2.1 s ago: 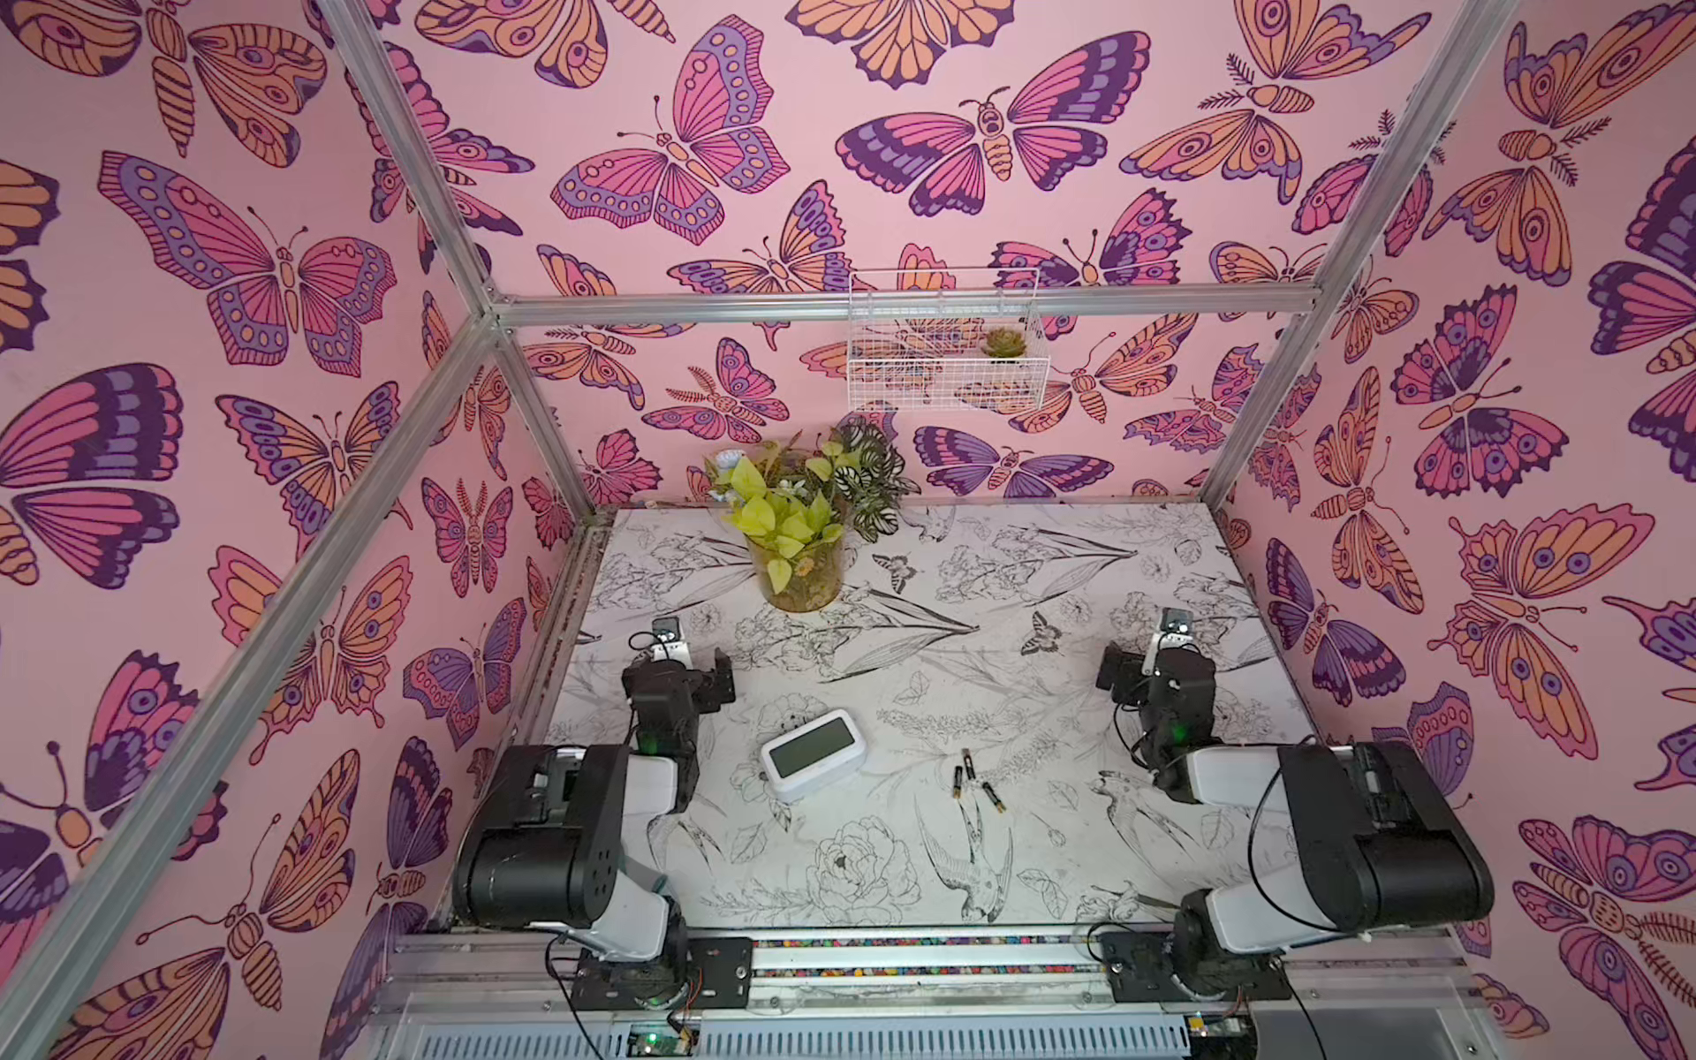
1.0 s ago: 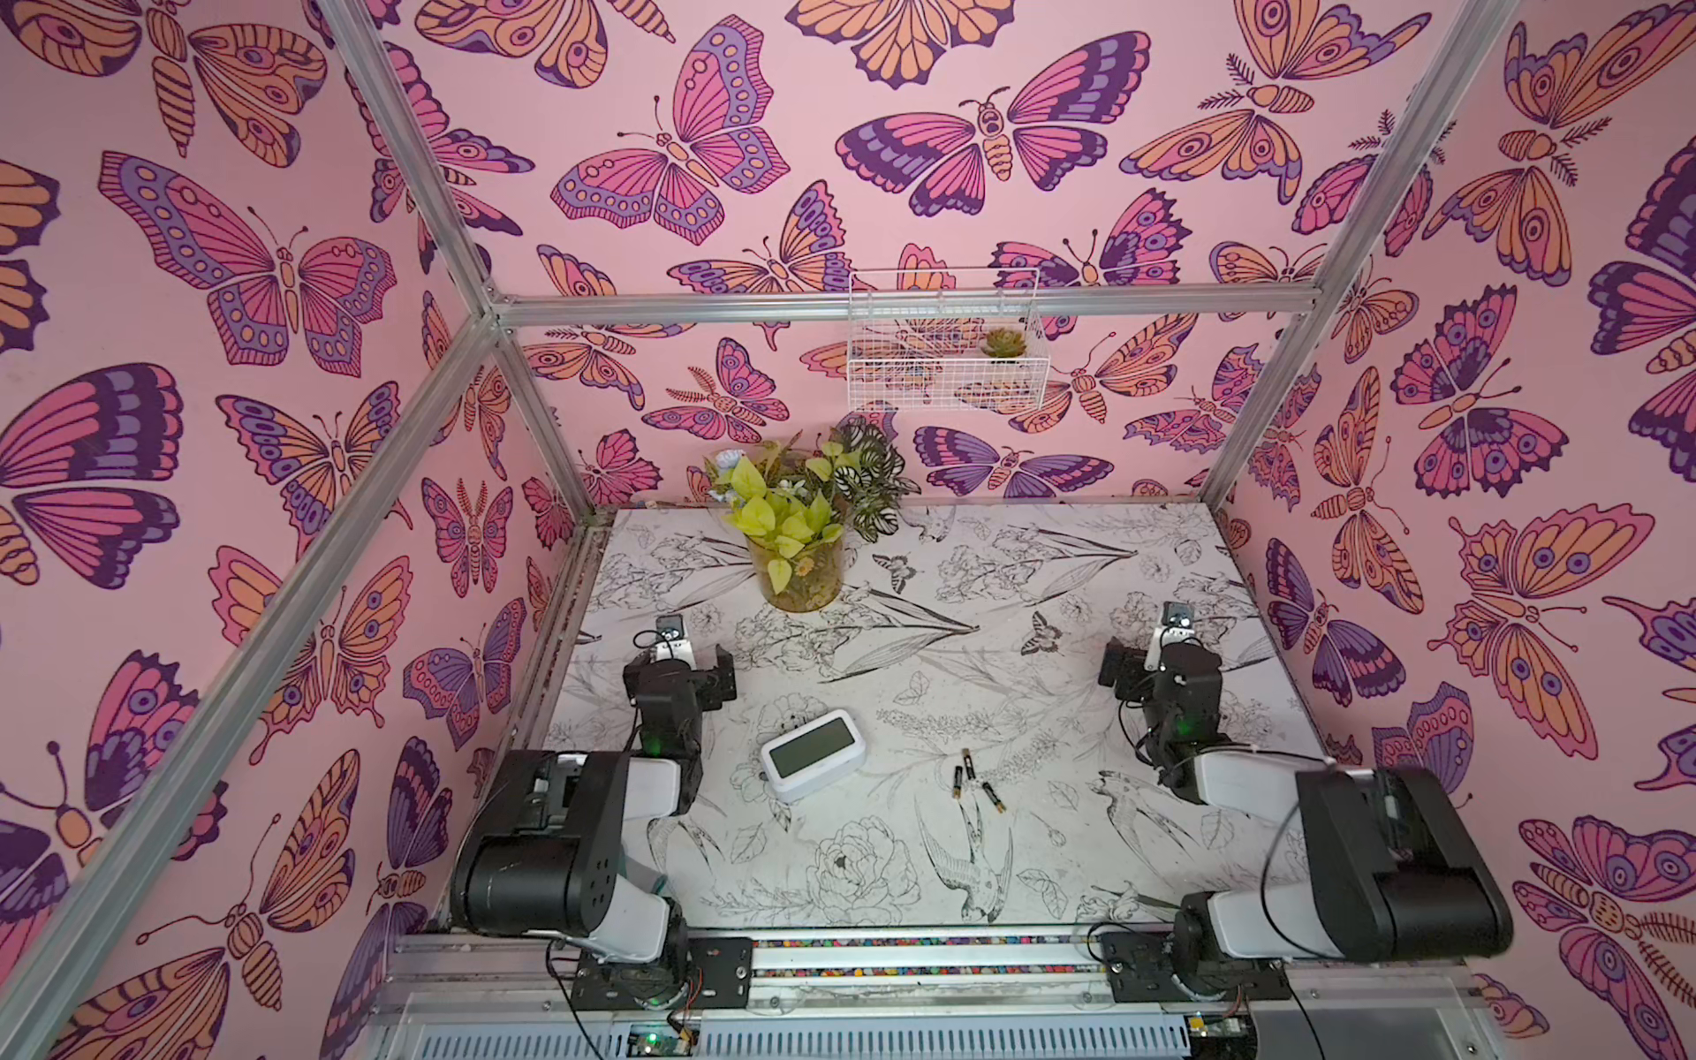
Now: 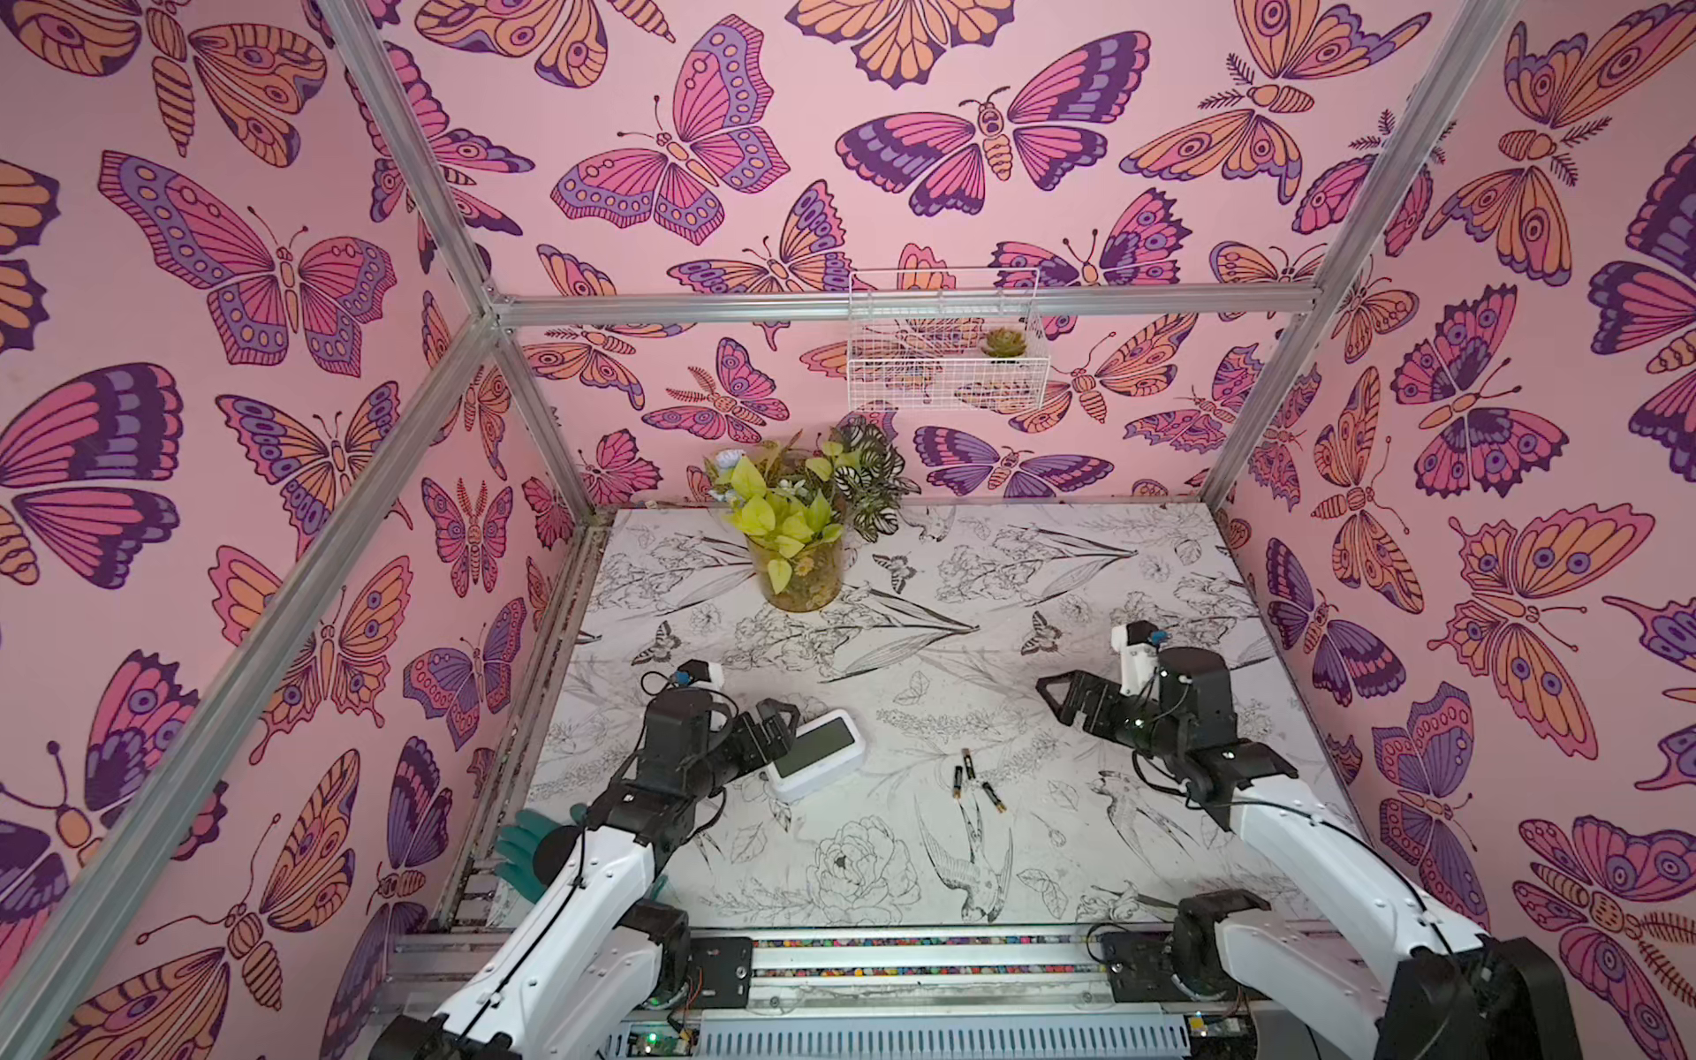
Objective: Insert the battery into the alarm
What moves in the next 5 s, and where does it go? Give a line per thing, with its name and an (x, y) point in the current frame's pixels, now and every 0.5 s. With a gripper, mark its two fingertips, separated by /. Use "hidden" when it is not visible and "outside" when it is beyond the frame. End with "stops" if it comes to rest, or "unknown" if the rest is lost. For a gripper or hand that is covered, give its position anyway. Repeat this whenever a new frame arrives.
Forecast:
white digital alarm clock: (814, 755) (826, 750) (837, 743) (840, 744) (840, 747) (840, 747) (840, 747) (870, 731) (916, 710) stops
robot's left gripper: (744, 737)/(796, 712) (785, 783)/(840, 763) (791, 792)/(853, 778) (786, 751)/(855, 756) (802, 745)/(869, 757) (809, 745)/(866, 756) (811, 747)/(863, 756) (853, 730)/(904, 740) (904, 714)/(951, 732) stops
robot's right gripper: (1039, 683)/(1083, 698) (1020, 700)/(1063, 709) (1020, 700)/(1064, 709) (1020, 700)/(1065, 708) (1018, 701)/(1063, 709) (1017, 703)/(1061, 711) (1017, 703)/(1061, 711) (984, 698)/(1021, 702) (941, 708)/(983, 708) (938, 709)/(965, 713) (931, 700)/(955, 706)

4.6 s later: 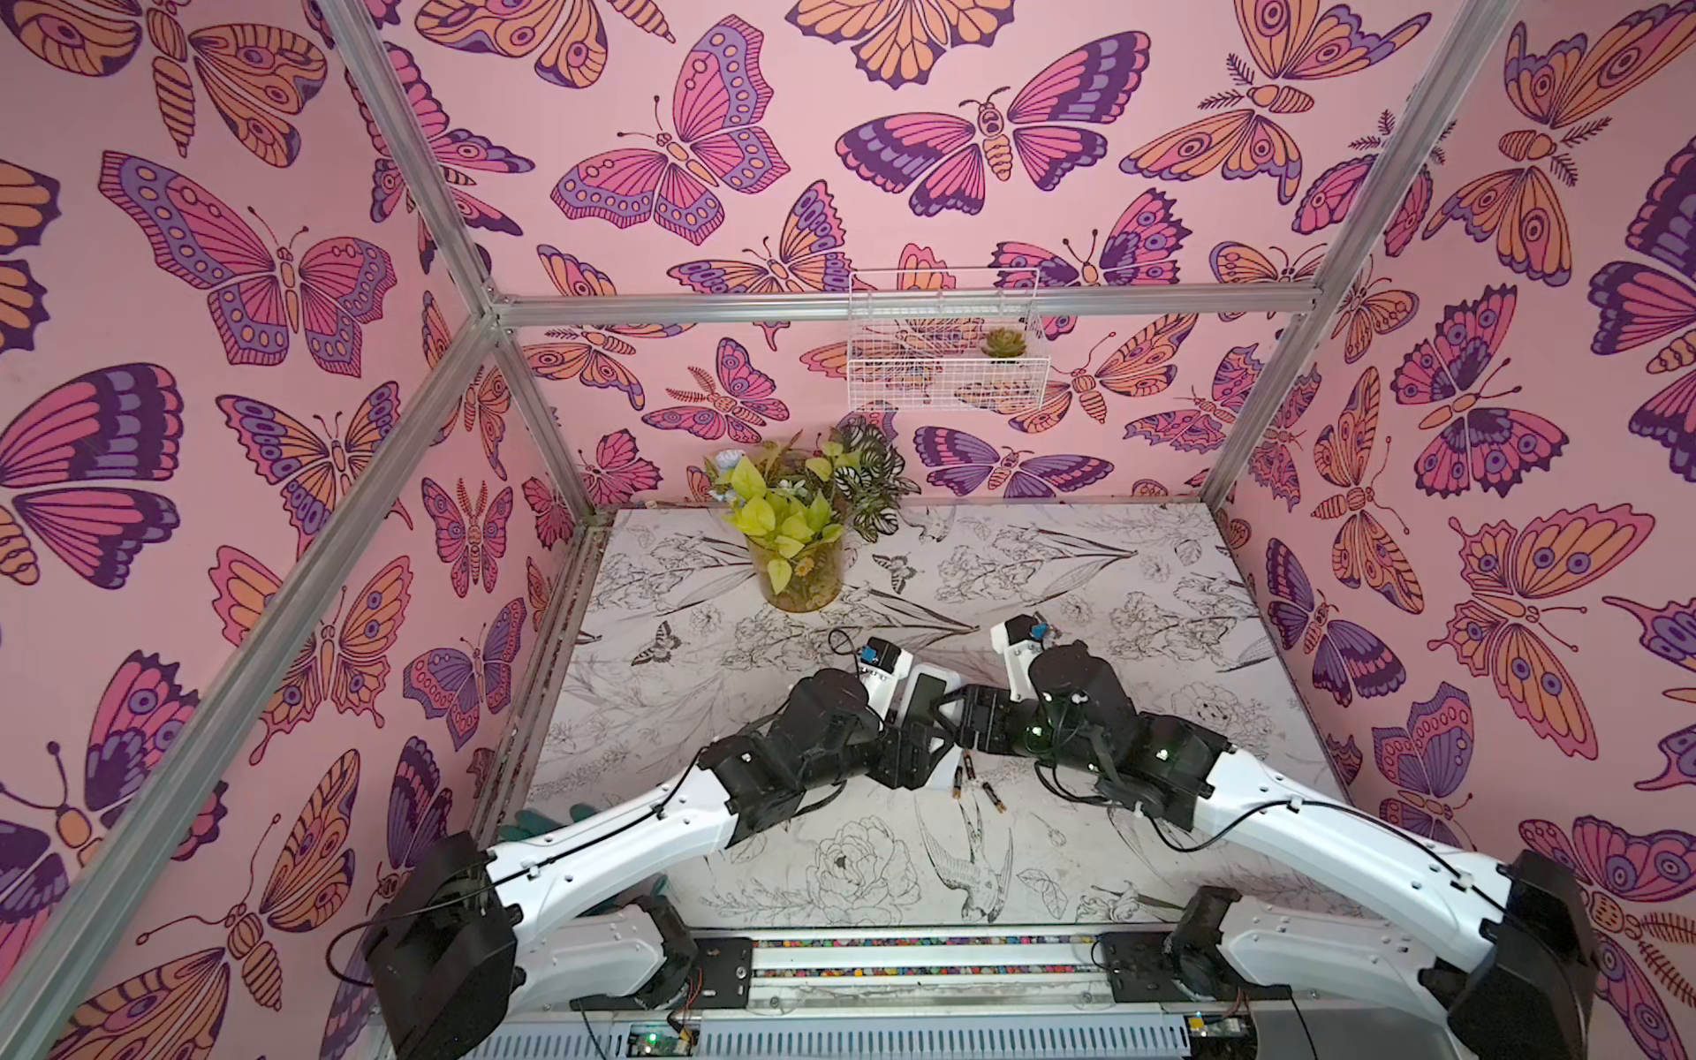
white digital alarm clock: (922, 710) (916, 706) (914, 699) (911, 696) (901, 704) (890, 713) hidden (864, 731) stops
robot's left gripper: (906, 719)/(951, 738) (900, 714)/(947, 734) (792, 723)/(859, 719) (714, 770)/(765, 729) (708, 784)/(754, 738) (702, 783)/(747, 737) (703, 777)/(750, 733) (769, 708)/(789, 696) (806, 692)/(822, 685) stops
robot's right gripper: (931, 706)/(966, 711) (926, 697)/(950, 702) (907, 674)/(938, 675) (883, 676)/(914, 664) (866, 692)/(892, 673) (848, 718)/(879, 688) (844, 748)/(877, 720) (898, 765)/(905, 762) (905, 755)/(905, 755) (908, 757)/(908, 757) (927, 768)/(927, 768)

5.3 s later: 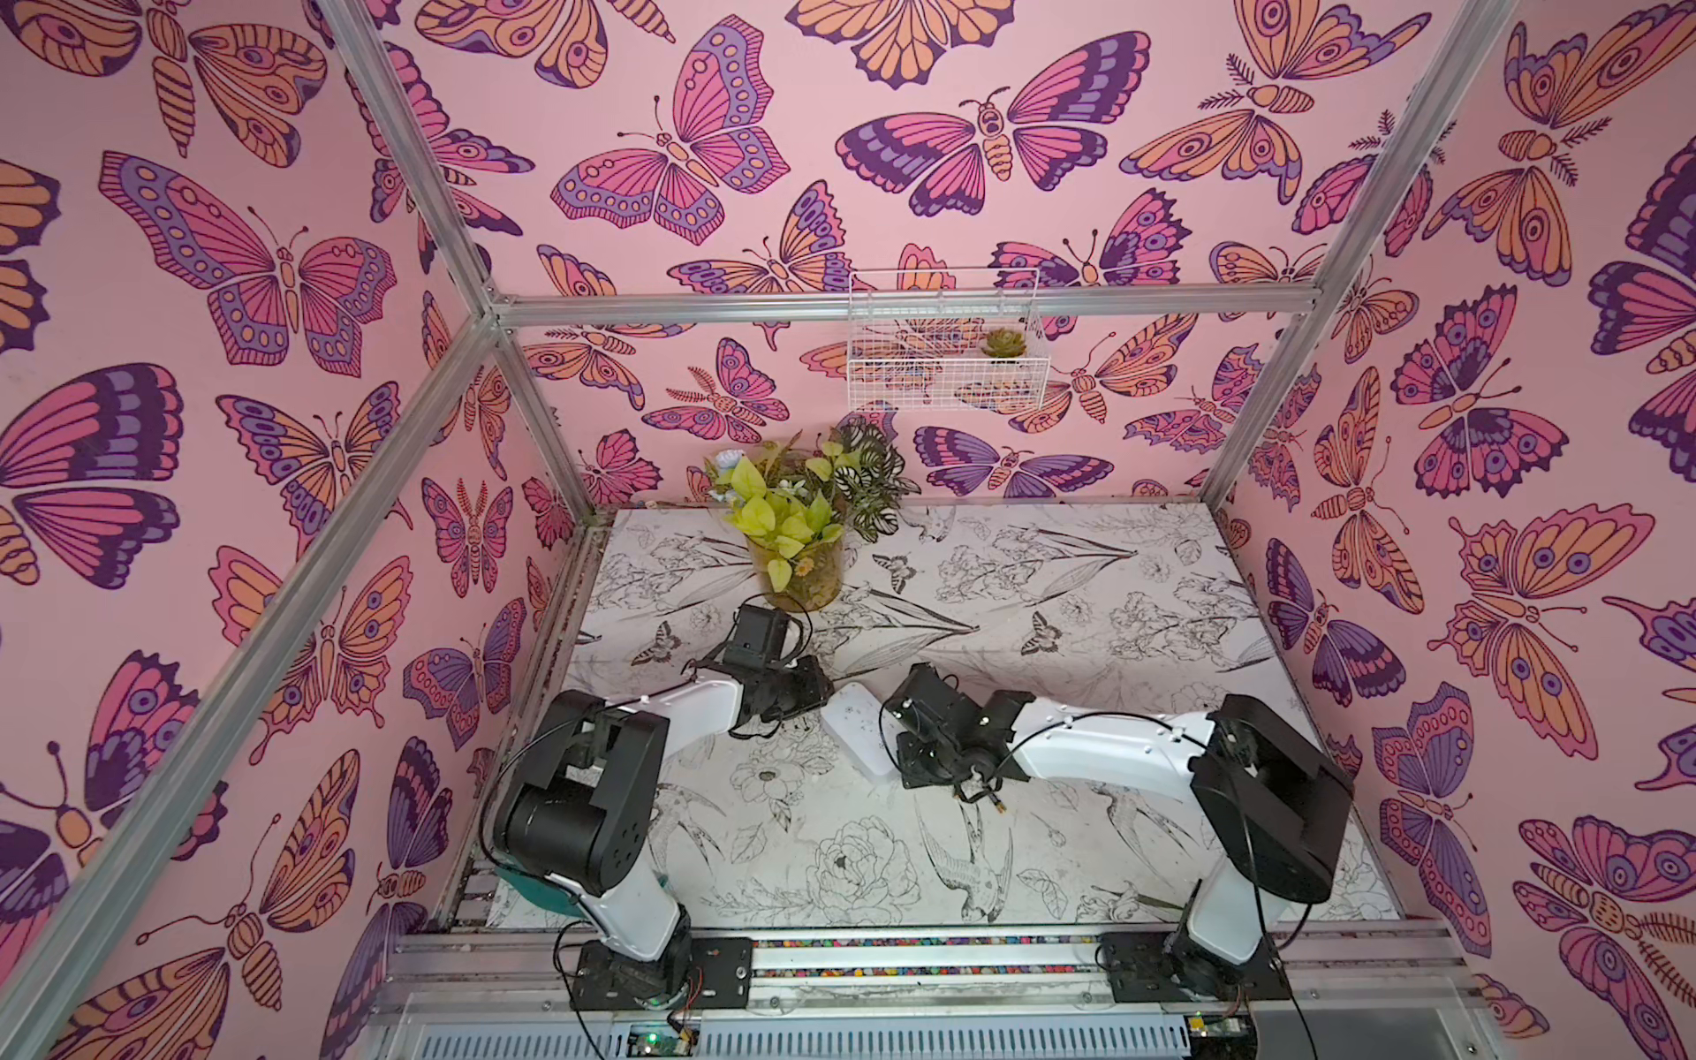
robot's left gripper: (820, 696)/(836, 690) (808, 740)/(819, 735) (816, 770)/(827, 766) (796, 728)/(804, 725) (825, 724)/(833, 721) (820, 757)/(829, 755) (820, 745)/(854, 732) (830, 756)/(859, 743) stops
robot's right gripper: (912, 760)/(913, 760) (912, 724)/(917, 724) (880, 665)/(891, 666) (941, 717)/(948, 717) (909, 727)/(914, 728) (905, 715)/(913, 715) (889, 715)/(918, 719) (879, 729)/(904, 735) (874, 723)/(895, 729) stops

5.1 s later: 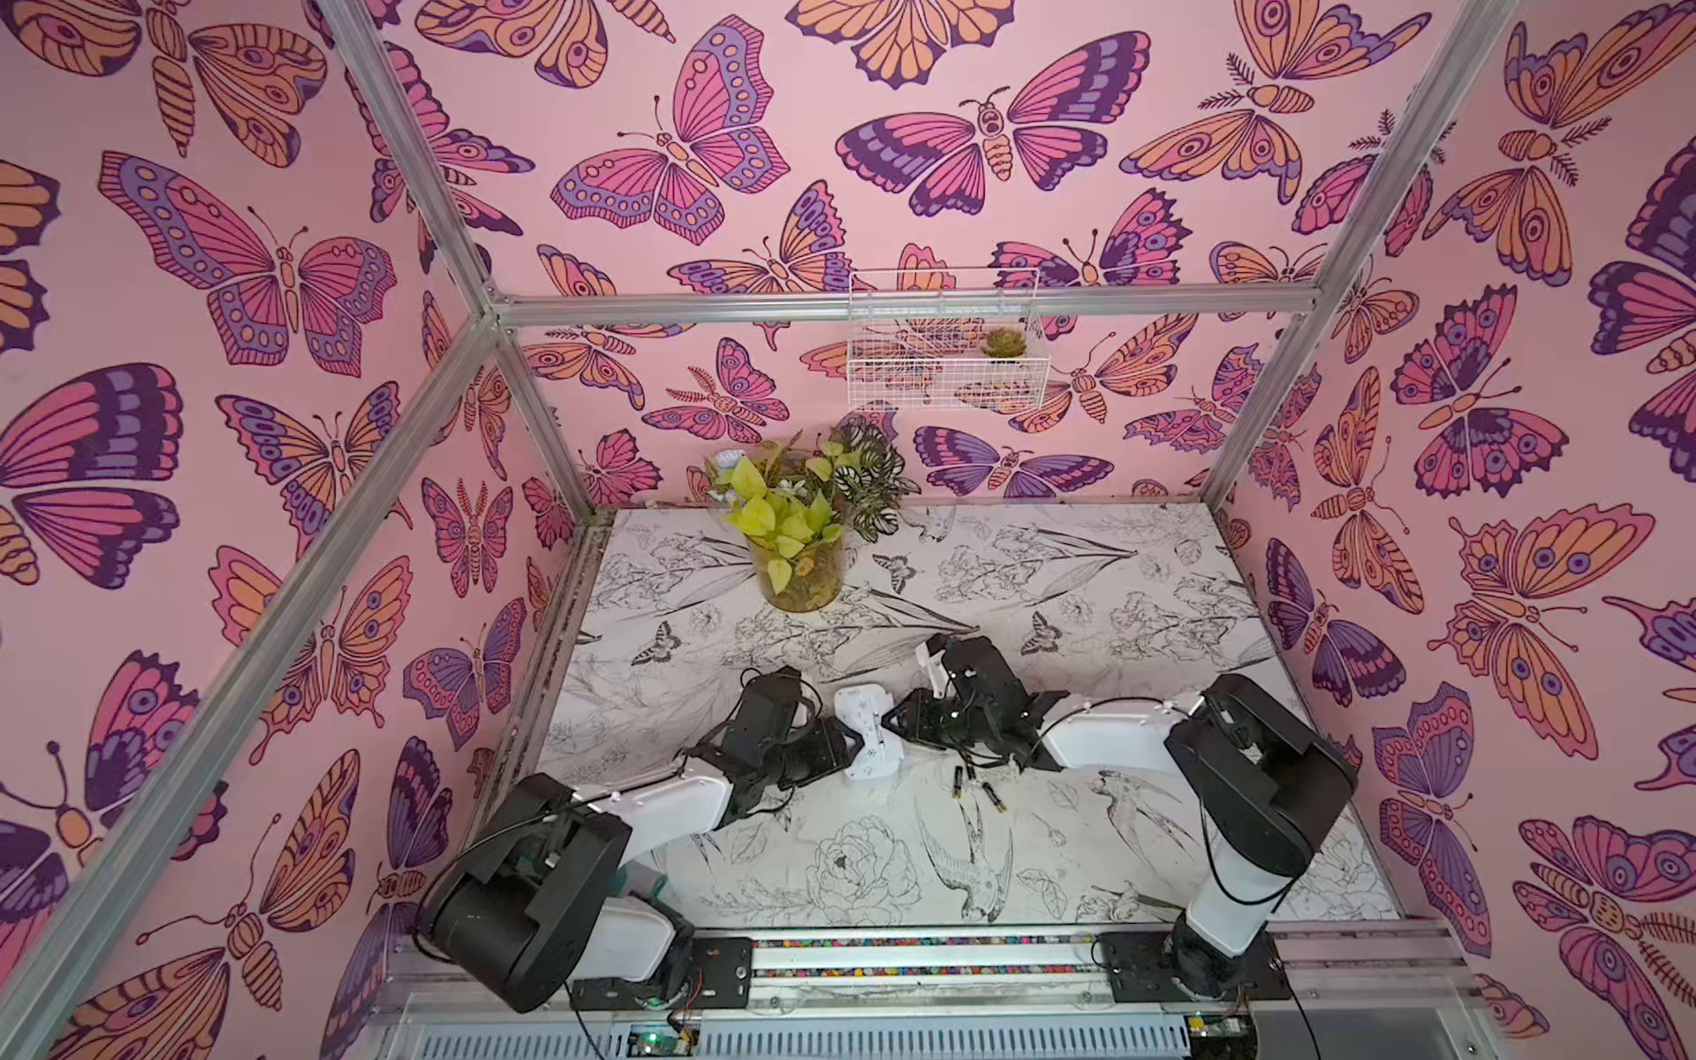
white battery cover: (885, 723) (889, 720) (916, 714) (1014, 705) (1037, 732) (1039, 734) (1039, 734) hidden hidden hidden hidden
robot's left gripper: (837, 753)/(862, 742) (836, 753)/(861, 742) (832, 752)/(860, 740) (824, 740)/(858, 726) (808, 733)/(844, 719) (796, 732)/(832, 720) (798, 747)/(833, 736) stops
robot's right gripper: (881, 721)/(889, 723) (884, 717)/(887, 718) (897, 706)/(898, 707) (1025, 700)/(1026, 701) (1037, 718)/(1044, 722) (1056, 722)/(1072, 730) (1000, 766)/(1016, 765) (961, 745)/(976, 744) stops

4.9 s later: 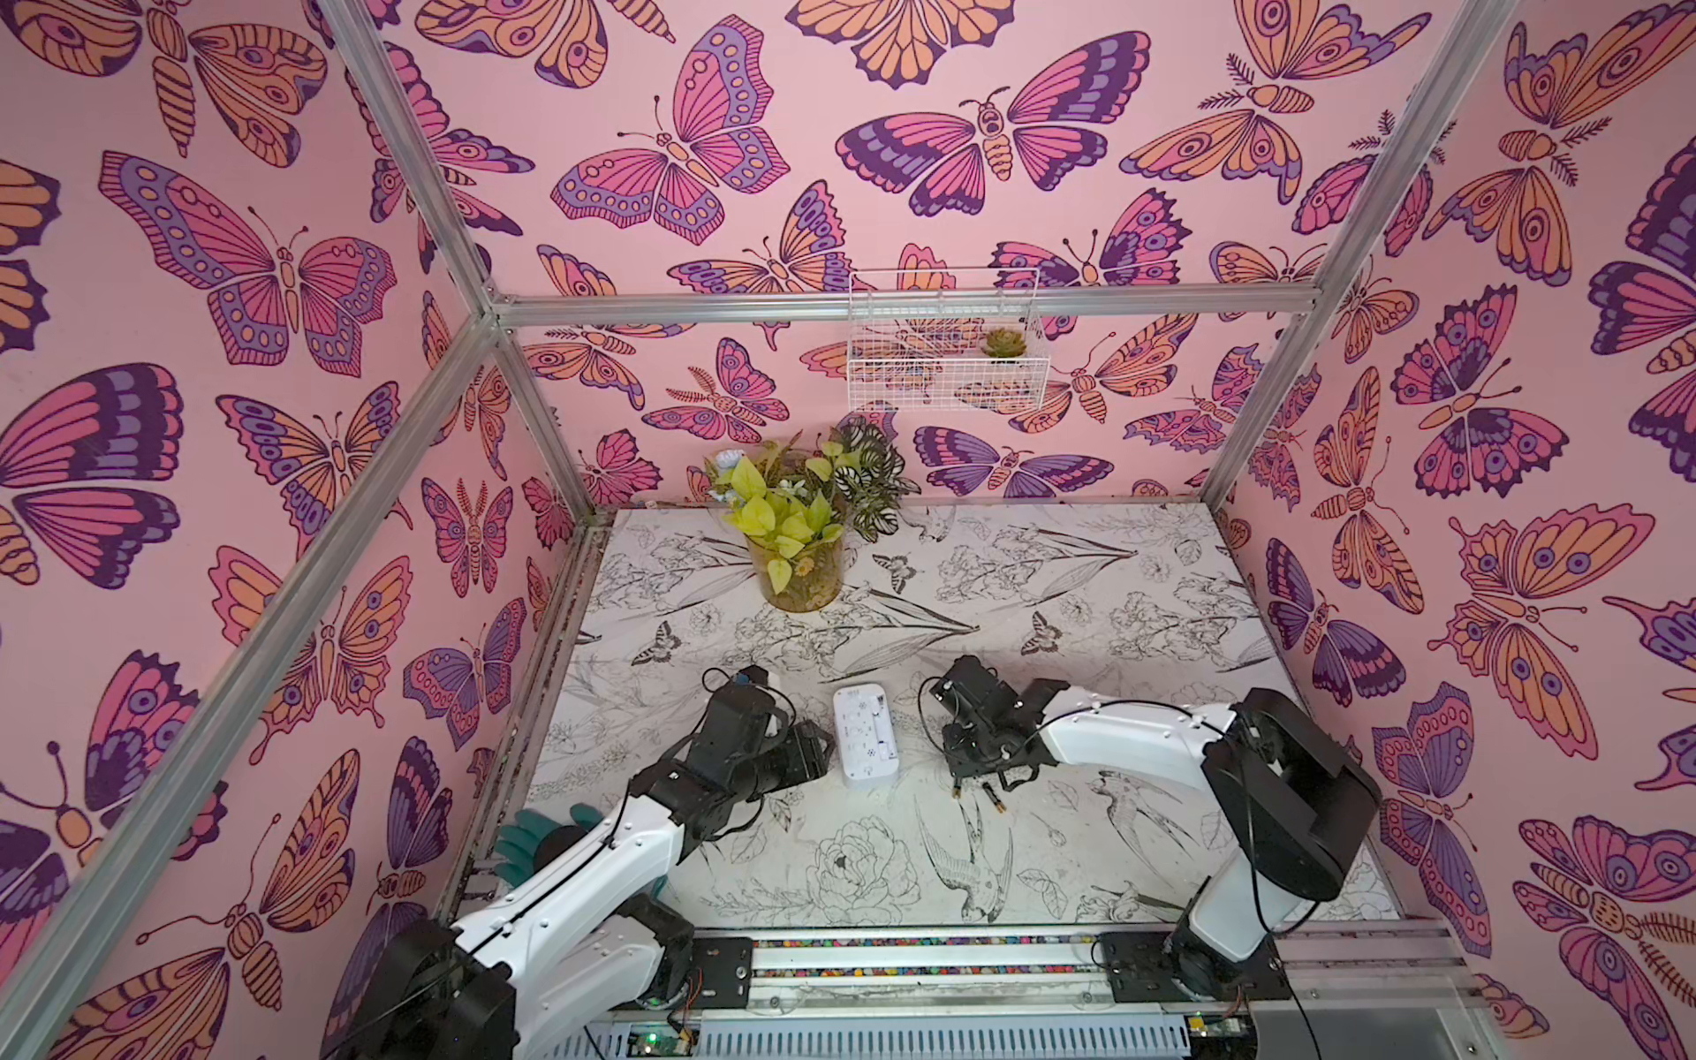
robot's left gripper: (795, 753)/(832, 741) (795, 752)/(832, 740) (842, 725)/(879, 730) (901, 697)/(927, 720) (914, 681)/(937, 702) (925, 686)/(933, 693) (910, 701)/(915, 708) (921, 683)/(921, 691) stops
robot's right gripper: (958, 753)/(969, 752) (962, 753)/(969, 752) (946, 694)/(952, 694) (929, 657)/(933, 657) (919, 665)/(923, 665) (918, 668)/(921, 667) (942, 675)/(959, 673) (961, 710)/(977, 700) (956, 723)/(969, 712) (942, 727)/(948, 721) (941, 722)/(943, 720)

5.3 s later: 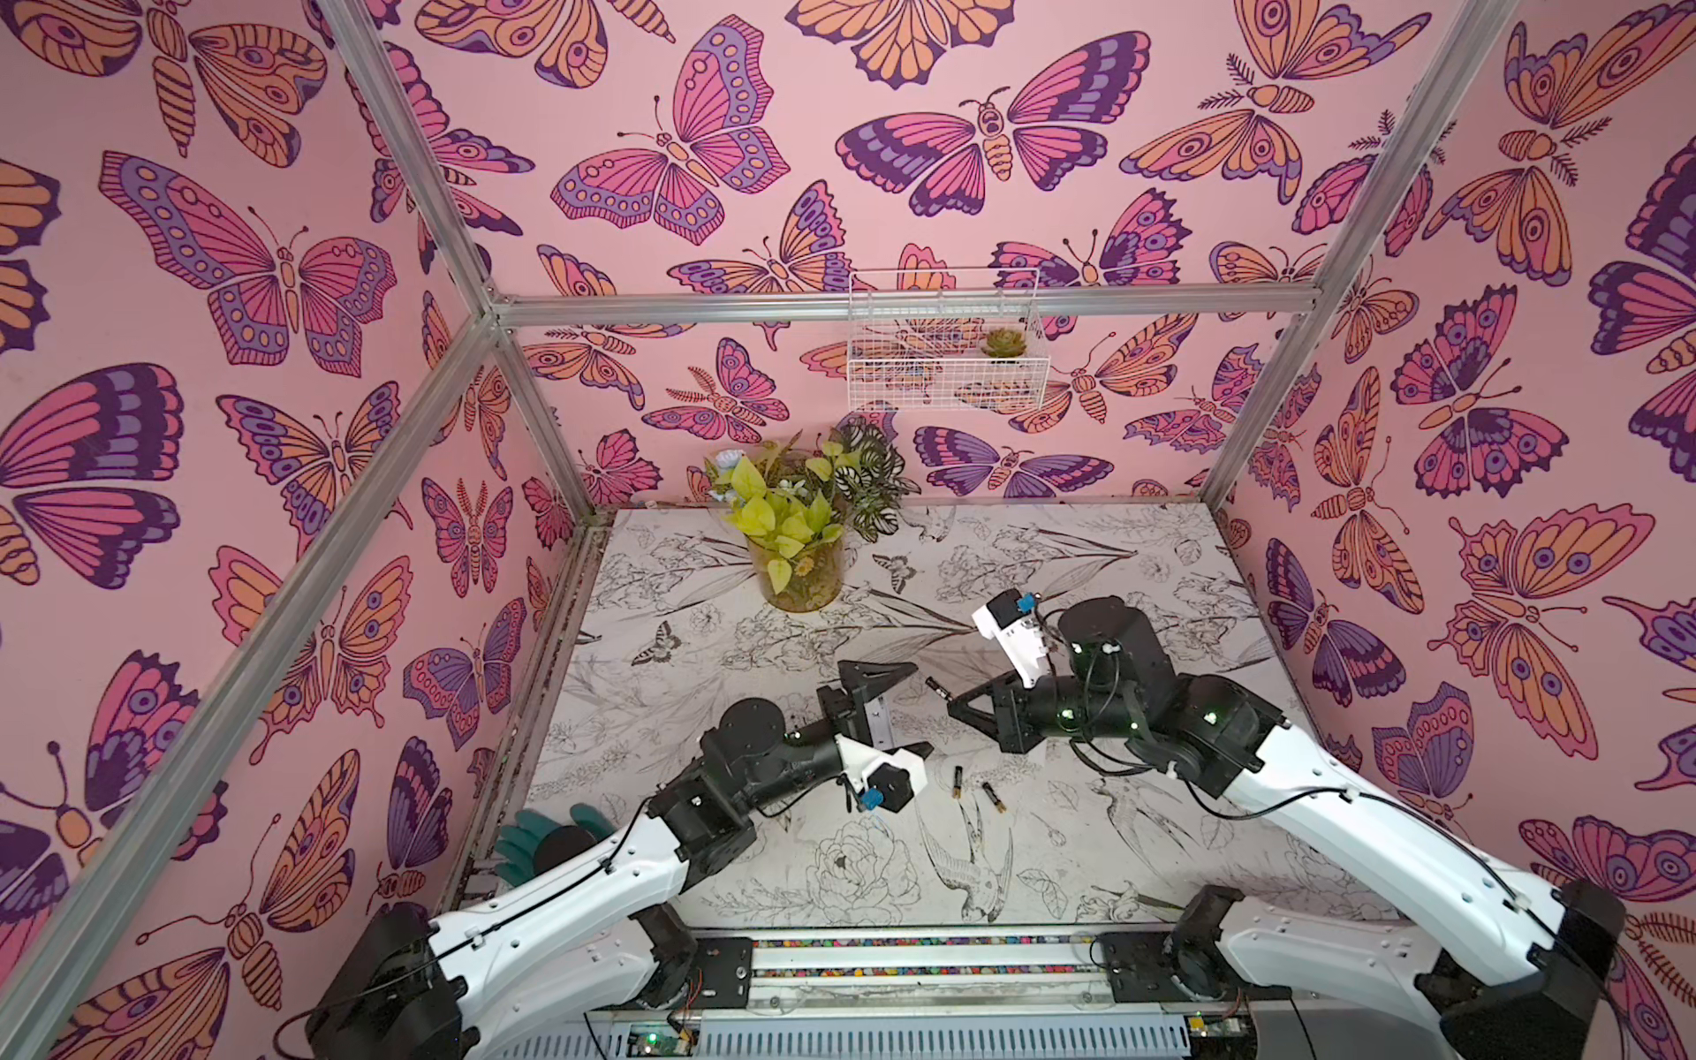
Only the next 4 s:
black and copper battery: (938, 689) (948, 708) (944, 727) (929, 738) (916, 728) (901, 713) hidden hidden hidden
robot's left gripper: (914, 667)/(930, 742) (826, 649)/(891, 693) (807, 721)/(848, 714) (838, 765)/(871, 751) (857, 761)/(889, 746) (818, 740)/(851, 723) stops
robot's right gripper: (951, 709)/(955, 707) (965, 724)/(970, 723) (951, 746)/(956, 745) (926, 753)/(931, 753) (923, 747)/(928, 747) (895, 724)/(900, 723) stops

